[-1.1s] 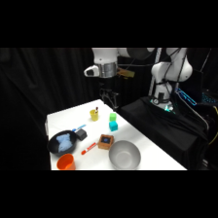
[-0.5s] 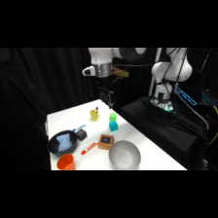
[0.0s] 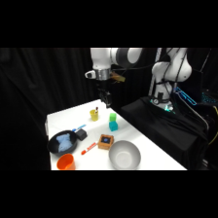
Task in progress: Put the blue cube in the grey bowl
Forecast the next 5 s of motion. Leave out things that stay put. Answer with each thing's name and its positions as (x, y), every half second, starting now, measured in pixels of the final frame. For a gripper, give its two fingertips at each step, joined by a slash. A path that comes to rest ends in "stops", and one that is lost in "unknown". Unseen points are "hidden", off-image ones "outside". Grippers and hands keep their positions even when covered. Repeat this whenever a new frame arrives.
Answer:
teal blue cube: (113, 126) (113, 126) (113, 126) (113, 126) (113, 126) (113, 126) (113, 126) (113, 124) (114, 119) (115, 118) (117, 118)
gripper: (103, 101)/(108, 108) (105, 105)/(110, 111) (108, 111)/(112, 117) (108, 115)/(113, 122) (110, 119)/(115, 126) (110, 122)/(115, 129) (111, 124)/(115, 130) (112, 124)/(114, 128) (112, 118)/(114, 122) (113, 114)/(116, 118) (114, 117)/(119, 121)

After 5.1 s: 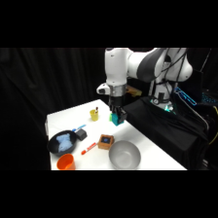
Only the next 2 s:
teal blue cube: (118, 119) (121, 128) (122, 139) (122, 150) (124, 161)
gripper: (115, 118)/(119, 123) (118, 126)/(124, 131) (118, 138)/(124, 143) (120, 148)/(126, 154) (119, 149)/(131, 161)

